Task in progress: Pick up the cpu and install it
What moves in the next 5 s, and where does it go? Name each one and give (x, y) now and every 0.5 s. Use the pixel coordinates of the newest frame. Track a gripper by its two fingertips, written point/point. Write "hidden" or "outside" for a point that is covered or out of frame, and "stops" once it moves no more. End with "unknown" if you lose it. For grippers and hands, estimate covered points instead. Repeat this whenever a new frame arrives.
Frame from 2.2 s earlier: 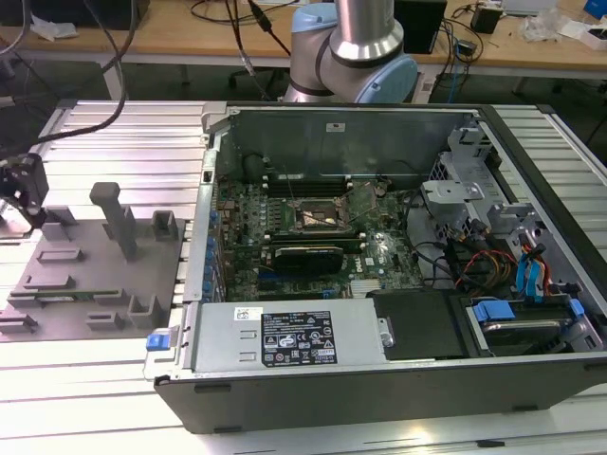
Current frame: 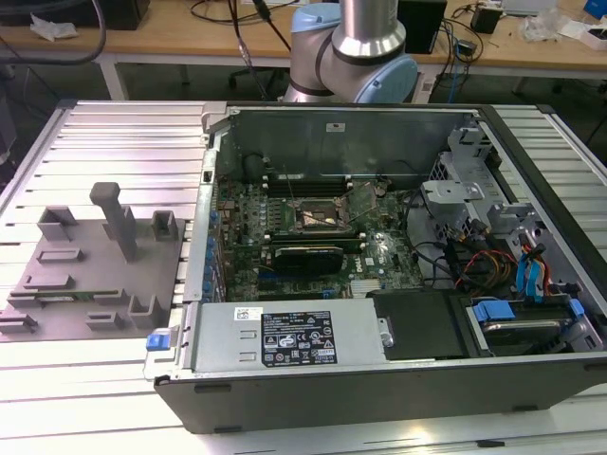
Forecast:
square silver CPU chip: hidden hidden hidden hidden hidden hidden hidden hidden (4, 159) (15, 159) (27, 159)
gripper: (8, 181)/outside (3, 175)/outside outside outside outside outside (8, 162)/outside (17, 162)/outside (32, 162)/outside (42, 162)/outside (53, 162)/(9, 164)

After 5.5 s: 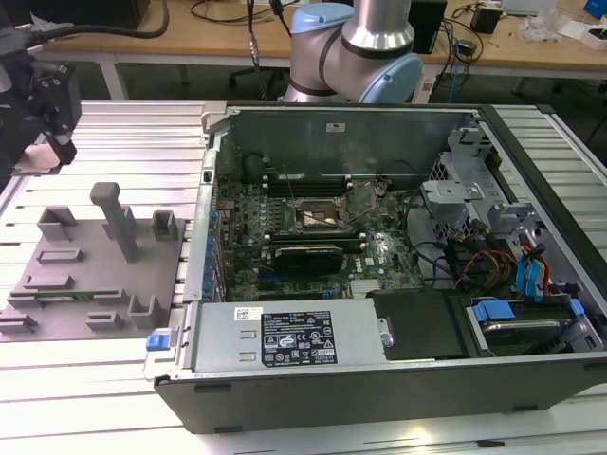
square silver CPU chip: (38, 159) (59, 159) (72, 159) (88, 159) (101, 159) (114, 159) (125, 159) (139, 158) (157, 158) (176, 158) (191, 158)
gripper: (68, 162)/(25, 164) (89, 162)/(46, 164) (104, 162)/(61, 164) (115, 162)/(73, 163) (127, 162)/(85, 163) (138, 162)/(96, 163) (151, 162)/(109, 163) (162, 162)/(121, 163) (186, 161)/(145, 163) (199, 161)/(158, 163) (217, 161)/(176, 163)

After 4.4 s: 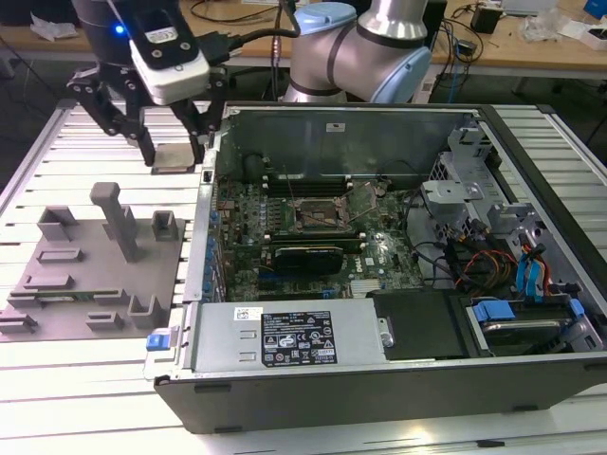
square silver CPU chip: (174, 158) (188, 158) (211, 158) (234, 157) (253, 157) (277, 157) (298, 157) (315, 157) (326, 157) (332, 159) (331, 164)
gripper: (197, 161)/(155, 163) (214, 161)/(173, 163) (233, 161)/(192, 163) (252, 161)/(212, 163) (275, 161)/(234, 163) (295, 161)/(255, 163) (316, 161)/(276, 163) (333, 161)/(294, 163) (346, 161)/(307, 163) (350, 161)/(311, 163) (350, 165)/(311, 166)

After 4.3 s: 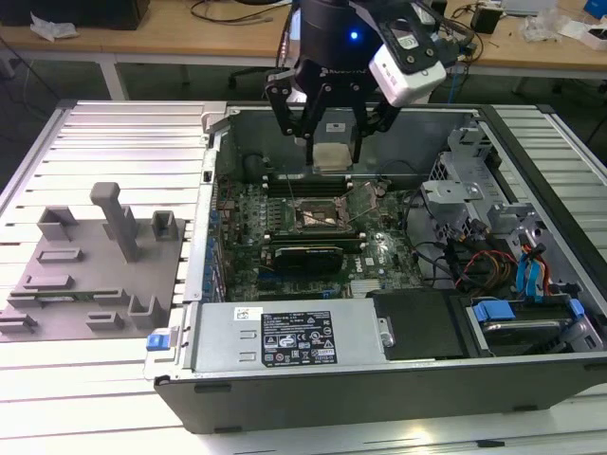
square silver CPU chip: (332, 157) (331, 162) (331, 167) (330, 172) (330, 179) (329, 183) (328, 187) (327, 187) (324, 188) (320, 188) (318, 186)
gripper: (349, 161)/(311, 162) (350, 162)/(311, 164) (349, 168)/(311, 170) (348, 174)/(310, 175) (347, 181)/(310, 183) (346, 188)/(310, 190) (344, 191)/(309, 193) (343, 191)/(308, 193) (340, 192)/(306, 193) (336, 191)/(303, 192) (333, 190)/(301, 190)

